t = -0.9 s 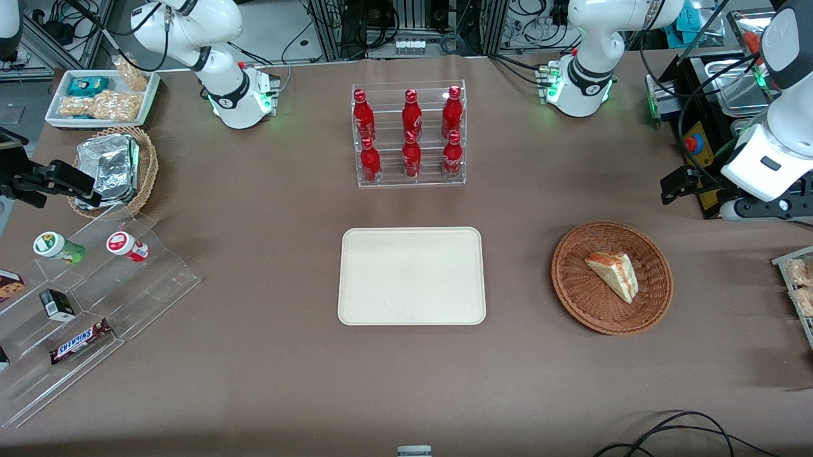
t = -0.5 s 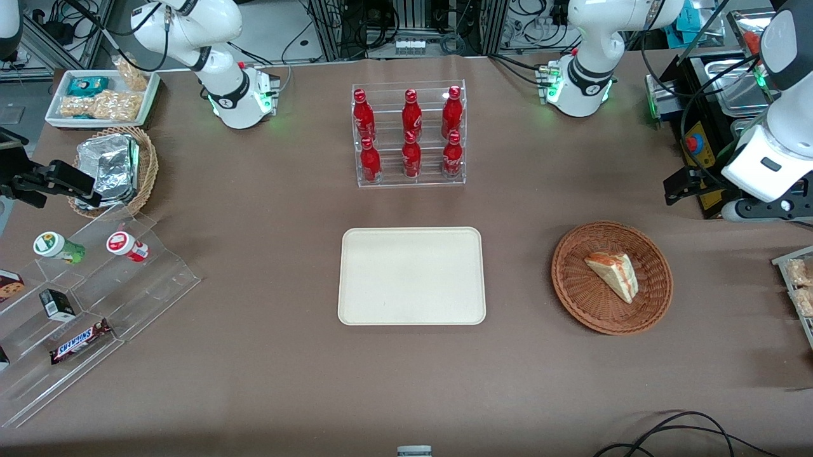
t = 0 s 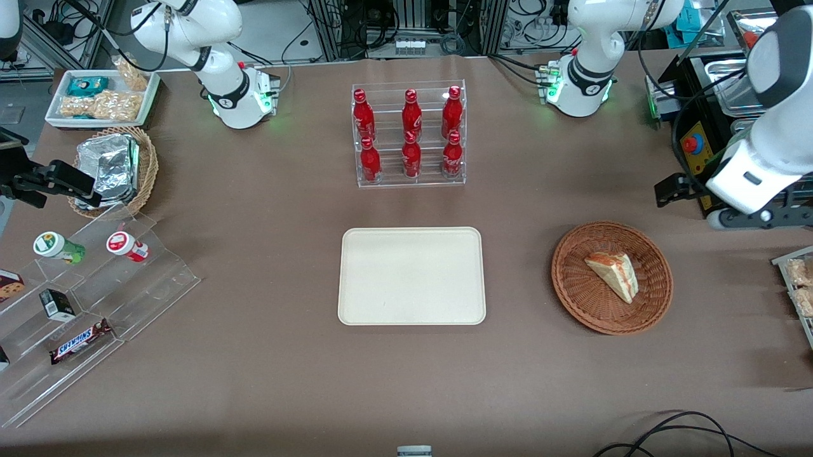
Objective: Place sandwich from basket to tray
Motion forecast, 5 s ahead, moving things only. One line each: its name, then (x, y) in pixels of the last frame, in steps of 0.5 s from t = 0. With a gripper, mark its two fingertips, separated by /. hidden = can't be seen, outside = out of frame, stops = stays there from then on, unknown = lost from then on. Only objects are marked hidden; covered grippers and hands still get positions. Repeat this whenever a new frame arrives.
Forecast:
triangular sandwich: (614, 274) (614, 274) (614, 274) (606, 275) (568, 279) (530, 284) (490, 286) (441, 280) (406, 275) stops
gripper: (661, 202)/(711, 200) (622, 240)/(663, 239) (612, 263)/(643, 244) (604, 278)/(624, 253) (610, 264)/(615, 257) (582, 260)/(587, 257) (475, 269)/(481, 268) (413, 262)/(418, 262) (406, 259)/(412, 259) (403, 261)/(418, 261) (412, 241)/(453, 236)

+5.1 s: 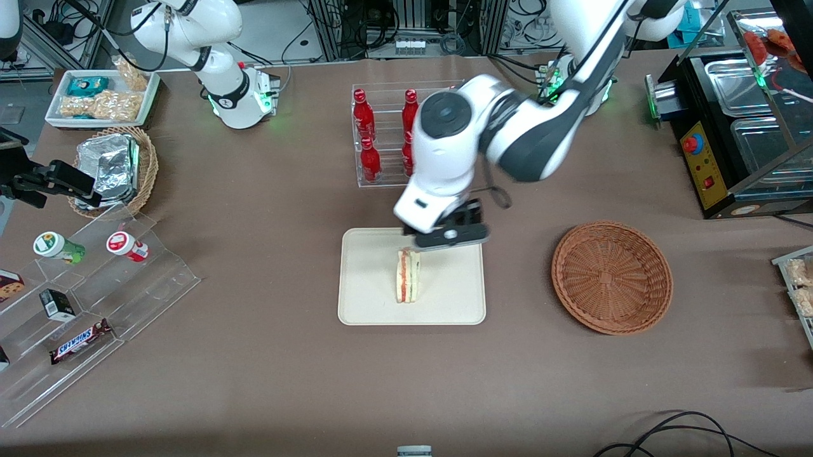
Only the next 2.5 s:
gripper: (419, 240)/(460, 233) (495, 254)/(534, 237) (563, 241)/(605, 226) (618, 189)/(664, 178) (644, 186)/(692, 181) (676, 186)/(727, 184)

